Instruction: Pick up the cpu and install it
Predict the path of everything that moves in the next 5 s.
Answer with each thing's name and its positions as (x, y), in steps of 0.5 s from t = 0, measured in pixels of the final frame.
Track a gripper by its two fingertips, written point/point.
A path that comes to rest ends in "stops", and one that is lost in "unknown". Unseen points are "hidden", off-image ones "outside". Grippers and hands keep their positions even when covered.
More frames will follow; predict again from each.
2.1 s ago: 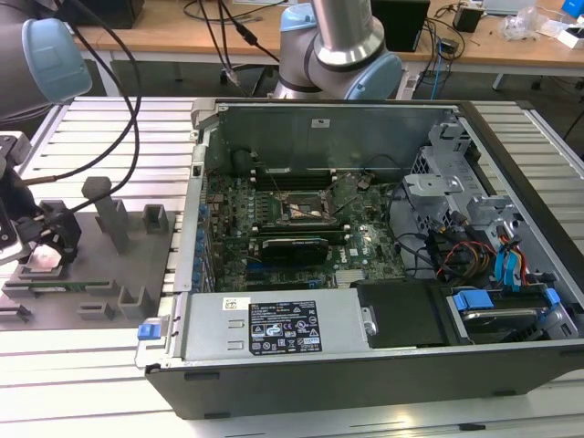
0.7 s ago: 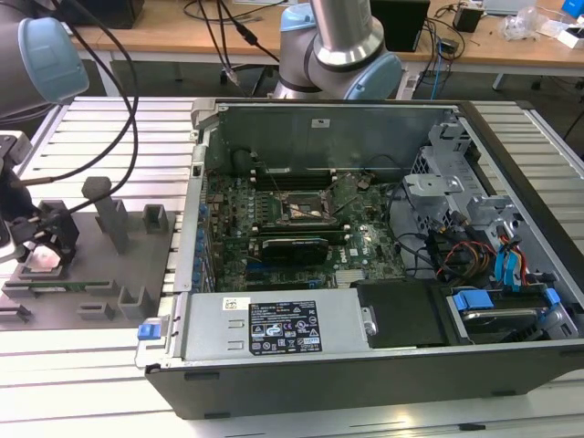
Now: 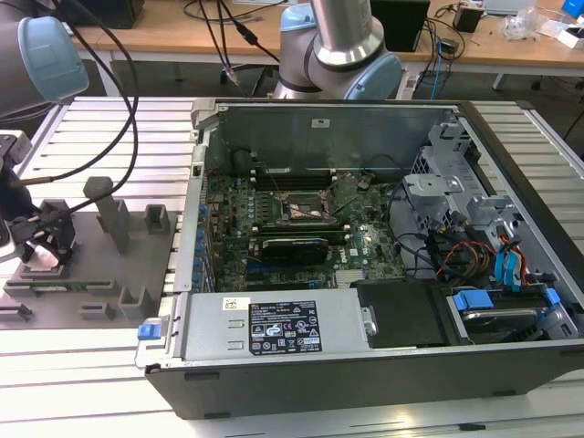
gripper: (66, 260)/(34, 259) (63, 258)/(33, 257) (60, 254)/(30, 253) (58, 250)/(26, 249) (59, 250)/(28, 250) (62, 254)/(31, 253) (64, 256)/(34, 256) stops

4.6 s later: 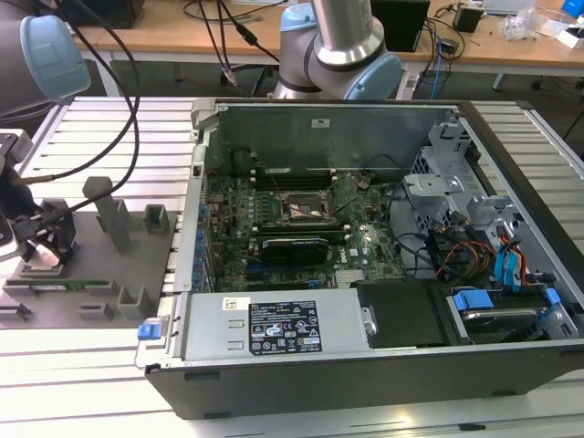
silver square CPU: (43, 258) (43, 258) (43, 258) (43, 258) (42, 257) (37, 252) (33, 247) (30, 242) (28, 241) stops
gripper: (66, 259)/(36, 259) (67, 259)/(36, 259) (68, 258)/(33, 257) (68, 258)/(33, 257) (65, 258)/(35, 258) (61, 253)/(31, 252) (57, 246)/(25, 246) (53, 242)/(22, 241) stops

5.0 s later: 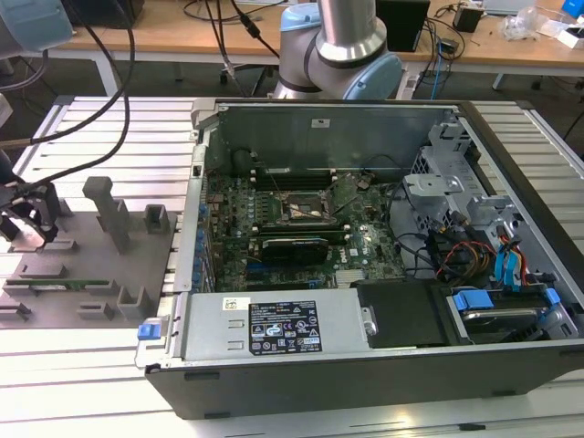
silver square CPU: (26, 239) (22, 234) (17, 228) (13, 222) (10, 216) (7, 210) (4, 204) (1, 198) hidden hidden hidden
gripper: (51, 239)/(19, 238) (47, 234)/(15, 233) (44, 229)/(11, 228) (39, 222)/(5, 222) (33, 214)/outside (29, 209)/outside (25, 203)/outside (21, 197)/outside (16, 191)/outside (11, 184)/outside (4, 174)/outside

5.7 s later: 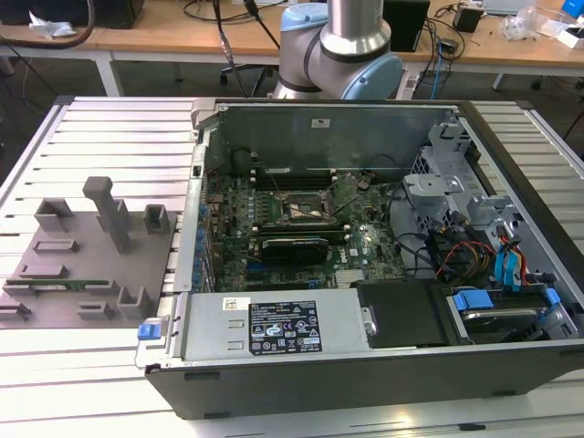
silver square CPU: hidden hidden hidden hidden hidden (2, 154) (7, 153) (17, 153) (32, 153) (48, 153) (62, 153)
gripper: outside outside outside outside (9, 155)/outside (22, 155)/outside (37, 155)/outside (49, 155)/(9, 155) (61, 155)/(21, 155) (76, 155)/(35, 155) (87, 155)/(47, 155)

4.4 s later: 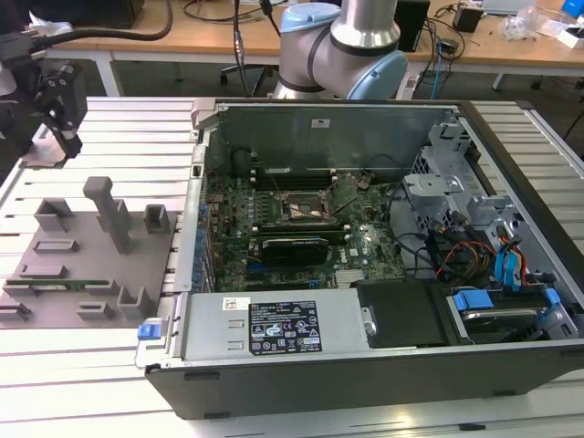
silver square CPU: (45, 153) (59, 153) (73, 153) (87, 153) (104, 152) (124, 152) (144, 152) (164, 152) (189, 152) (219, 151) (240, 151)
gripper: (72, 155)/(32, 155) (84, 155)/(44, 155) (98, 155)/(58, 154) (111, 155)/(71, 154) (127, 155)/(87, 154) (142, 155)/(102, 154) (164, 155)/(125, 154) (185, 155)/(146, 154) (214, 155)/(175, 154) (240, 155)/(202, 154) (262, 155)/(224, 154)

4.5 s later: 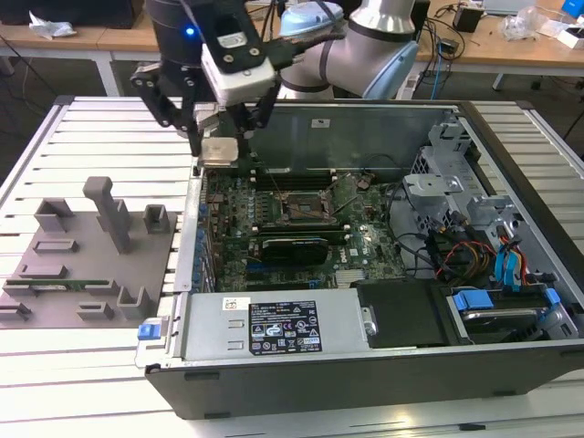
silver square CPU: (219, 151) (240, 151) (261, 151) (282, 151) (299, 152) (300, 158) (300, 163) (300, 168) (301, 170) stops
gripper: (240, 155)/(202, 154) (262, 155)/(224, 154) (287, 154)/(249, 154) (307, 154)/(269, 154) (317, 154)/(279, 154) (317, 156)/(280, 156) (316, 163)/(280, 163) (317, 171)/(282, 171) (319, 169)/(285, 169) (321, 169)/(288, 169) (321, 172)/(288, 172)

